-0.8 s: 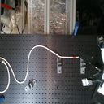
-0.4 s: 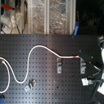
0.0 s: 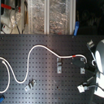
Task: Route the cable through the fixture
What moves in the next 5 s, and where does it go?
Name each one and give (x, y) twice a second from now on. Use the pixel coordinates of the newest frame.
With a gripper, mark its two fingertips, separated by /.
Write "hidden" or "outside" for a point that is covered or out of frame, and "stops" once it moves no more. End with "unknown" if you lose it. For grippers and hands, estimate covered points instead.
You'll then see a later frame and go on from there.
white cable with red band: (31, 65) (31, 65) (31, 64) (31, 64) (31, 63) (31, 63) (31, 63) (31, 63) (31, 62) stops
robot's right gripper: (91, 39)/(91, 38) (88, 39)/(88, 38) (85, 39)/(85, 38) (79, 40)/(79, 39) (77, 41)/(77, 40) (78, 42)/(78, 41) (76, 39)/(76, 38) (75, 39)/(75, 38) (76, 37)/(76, 37) (77, 36)/(77, 35) (74, 36)/(75, 36)

